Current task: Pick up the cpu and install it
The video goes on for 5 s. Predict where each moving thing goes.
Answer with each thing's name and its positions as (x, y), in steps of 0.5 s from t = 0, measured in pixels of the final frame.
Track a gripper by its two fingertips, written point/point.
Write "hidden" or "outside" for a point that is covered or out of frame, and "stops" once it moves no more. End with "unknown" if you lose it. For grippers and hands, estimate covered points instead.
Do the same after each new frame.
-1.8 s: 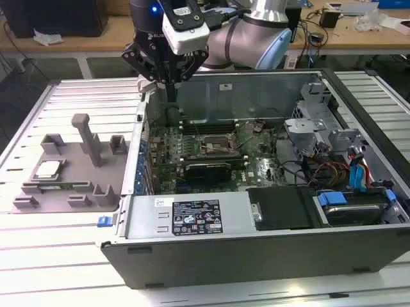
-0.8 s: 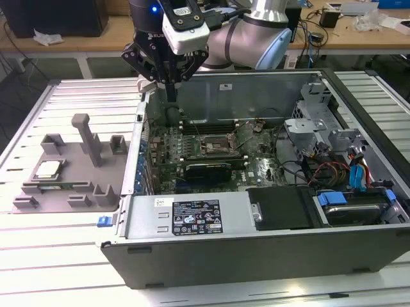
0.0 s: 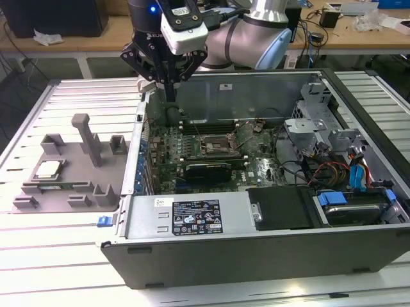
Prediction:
gripper: (173, 105)/(173, 105) (169, 105)/(169, 105) (164, 105)/(164, 105) (160, 105)/(159, 105) (153, 106)/(153, 106) (145, 106)/(145, 106) (138, 106)/(138, 106) (133, 107)/(133, 107) (127, 107)/(127, 107) (121, 107)/(121, 107) (115, 108)/(115, 108)

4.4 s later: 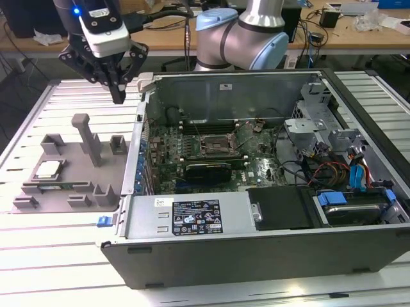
gripper: (122, 107)/(122, 107) (116, 108)/(116, 108) (111, 109)/(110, 109) (105, 110)/(105, 110) (100, 110)/(100, 110) (96, 111)/(96, 111) (92, 112)/(91, 112) (87, 113)/(87, 113) (83, 114)/(82, 114) (79, 116)/(78, 116) (76, 117)/(75, 117)

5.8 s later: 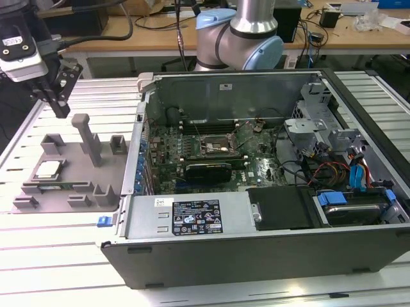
gripper: (68, 121)/(67, 121) (61, 123)/(60, 123) (52, 125)/(52, 125) (46, 127)/(46, 127) (43, 127)/(43, 127) (43, 128)/(43, 128) (45, 129)/(45, 129) (46, 132)/(45, 132) stops

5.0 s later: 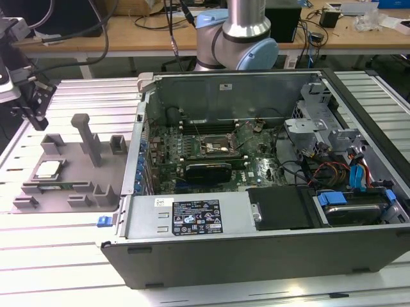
gripper: (46, 132)/(45, 132) (44, 135)/(44, 135) (44, 138)/(44, 138) (43, 141)/(43, 141) (40, 144)/(39, 144) (37, 146)/(37, 146) (36, 149)/(36, 149) (35, 151)/(35, 151) (34, 152)/(34, 152) (34, 153)/(33, 153) (36, 157)/(36, 157)

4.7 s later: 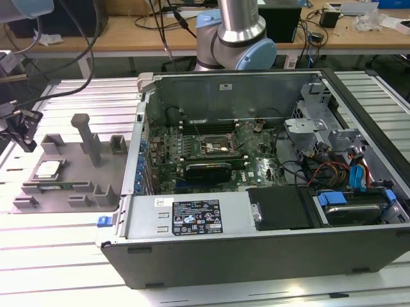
gripper: (34, 155)/(34, 155) (37, 158)/(37, 158) (40, 162)/(40, 162) (43, 165)/(43, 165) (45, 167)/(45, 167) (47, 169)/(47, 169) (47, 170)/(47, 170) (49, 170)/(46, 170) (54, 169)/(41, 170) (58, 168)/(35, 169) (59, 168)/(34, 169)

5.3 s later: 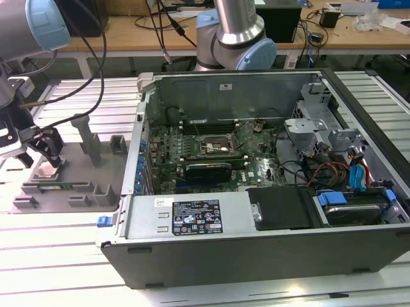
gripper: (59, 168)/(34, 169) (59, 169)/(34, 169) (60, 170)/(35, 171) (61, 171)/(37, 172) (63, 172)/(38, 173) (63, 173)/(39, 173) stops

